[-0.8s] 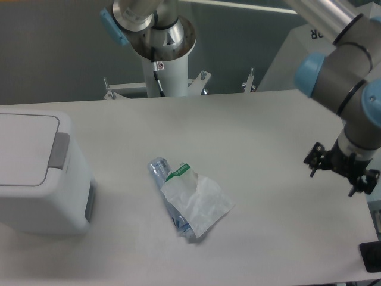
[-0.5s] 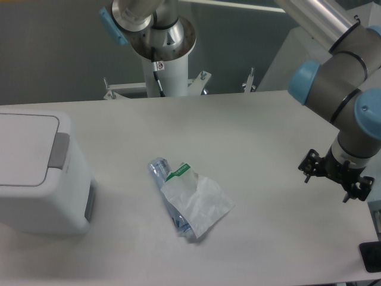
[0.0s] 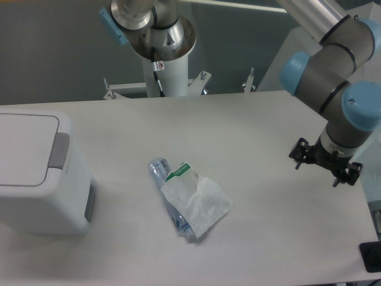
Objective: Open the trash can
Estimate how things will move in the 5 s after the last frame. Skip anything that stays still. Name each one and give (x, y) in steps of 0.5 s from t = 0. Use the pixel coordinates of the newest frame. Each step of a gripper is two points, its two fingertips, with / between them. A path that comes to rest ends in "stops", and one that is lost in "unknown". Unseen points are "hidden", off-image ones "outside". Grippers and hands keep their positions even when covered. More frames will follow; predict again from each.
gripper: (336, 182)/(300, 167) (334, 174)/(298, 161) (326, 182)/(289, 173) (297, 199)/(257, 194) (235, 195)/(193, 190) (162, 170)/(117, 164) (120, 160)/(74, 151) (107, 161)/(62, 151) (109, 164)/(64, 154) (108, 165)/(63, 156) (155, 176)/(108, 168)

